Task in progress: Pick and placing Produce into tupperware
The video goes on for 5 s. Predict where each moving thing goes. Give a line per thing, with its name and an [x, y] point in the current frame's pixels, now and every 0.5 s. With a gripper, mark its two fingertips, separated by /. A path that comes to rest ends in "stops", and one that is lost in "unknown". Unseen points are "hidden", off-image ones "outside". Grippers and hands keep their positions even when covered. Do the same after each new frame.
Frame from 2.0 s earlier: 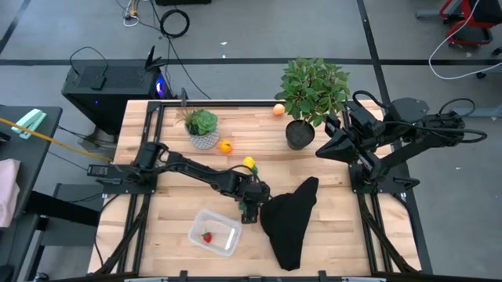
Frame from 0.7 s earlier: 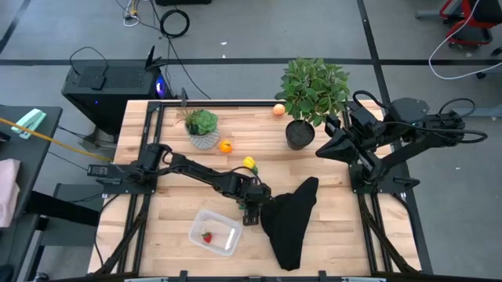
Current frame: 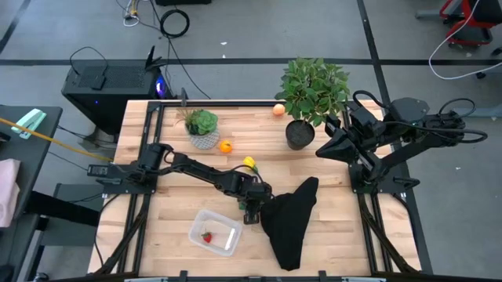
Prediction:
robot's left gripper: [260, 205]/[260, 210] [263, 202]/[262, 209] [238, 224]/[236, 231] [234, 229]/[232, 237] [237, 230]/[234, 238] [238, 222]/[235, 230] [262, 198]/[261, 206] [327, 202]/[324, 210] [279, 164]/[278, 168] [253, 168]/[253, 170] [228, 163]/[229, 164]
robot's right gripper: [317, 155]/[316, 154] [317, 155]/[316, 154] [317, 156]/[316, 155] [317, 156]/[316, 155] [317, 156]/[316, 155] [317, 156]/[316, 155] [317, 156]/[316, 155] [322, 155]/[321, 153] [333, 146]/[332, 145] [326, 145]/[325, 144] [316, 142]/[315, 140]

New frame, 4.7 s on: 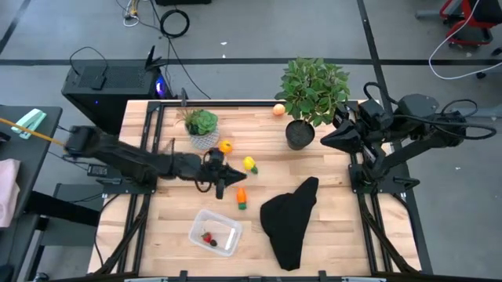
orange toy carrot: [242, 197] [242, 197] [242, 197] [242, 197] [242, 197] [237, 202] [238, 204] [238, 205] [238, 205] [240, 205] [244, 209]
robot's left gripper: [246, 175]/[246, 175] [235, 173]/[239, 175] [235, 187]/[247, 191] [232, 189]/[246, 190] [233, 194]/[246, 195] [235, 196]/[248, 197] [235, 200]/[247, 204] [233, 203]/[243, 209] [233, 203]/[242, 209] [237, 205]/[243, 208] [242, 210]/[245, 216]
robot's right gripper: [321, 143]/[320, 141] [313, 143]/[312, 141] [314, 148]/[313, 147] [315, 152]/[314, 150] stops

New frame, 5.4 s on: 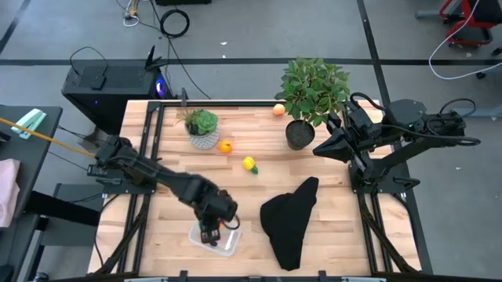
robot's left gripper: [213, 218]/[214, 228] [212, 220]/[209, 230] [219, 214]/[215, 224] [221, 220]/[216, 230] [220, 219]/[215, 231] [223, 211]/[219, 224] [247, 195]/[241, 207] [254, 161]/[246, 172] [255, 158]/[244, 171] stops

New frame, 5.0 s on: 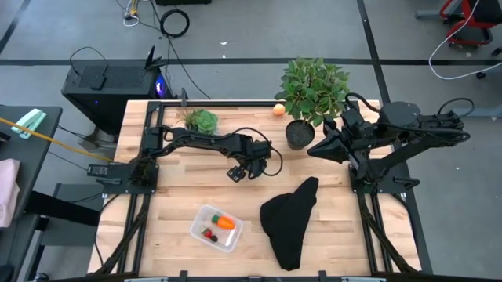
robot's left gripper: [258, 160]/[247, 173] [257, 159]/[247, 172] [254, 161]/[243, 173] [252, 162]/[245, 171] [250, 170]/[242, 180] [238, 198]/[233, 211] [221, 229]/[216, 243] [219, 221]/[213, 234] [221, 228]/[214, 240] stops

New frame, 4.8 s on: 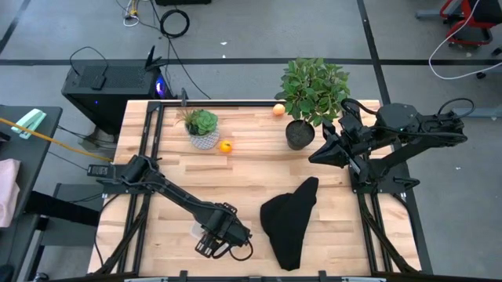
robot's left gripper: [223, 229]/[215, 242] [223, 226]/[215, 242] [231, 199]/[229, 215] [237, 164]/[238, 180] [250, 169]/[249, 184] [271, 170]/[269, 186] [239, 151]/[236, 159] [204, 150]/[202, 153] [169, 145]/[168, 147] [172, 147]/[171, 148] [174, 147]/[172, 149]
robot's right gripper: [310, 162]/[309, 160] [310, 161]/[309, 160] [310, 162]/[309, 160] [310, 162]/[309, 160] [321, 187]/[320, 185] [318, 192]/[318, 191] [325, 179]/[324, 178] [320, 171]/[319, 170] [298, 179]/[298, 178] [258, 175]/[258, 174] [236, 171]/[236, 170]

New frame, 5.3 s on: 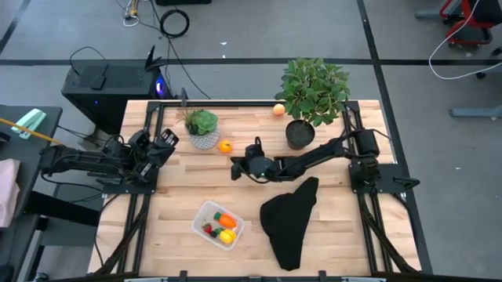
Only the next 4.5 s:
robot's left gripper: [174, 148]/[173, 149] [177, 149]/[176, 150] [177, 149]/[176, 150] [179, 150]/[179, 151] [181, 150]/[180, 152] stops
robot's right gripper: [230, 159]/[231, 159] [234, 166]/[235, 165] [232, 161]/[238, 153] [226, 158]/[235, 147] [224, 154]/[233, 144] [224, 153]/[234, 142] stops

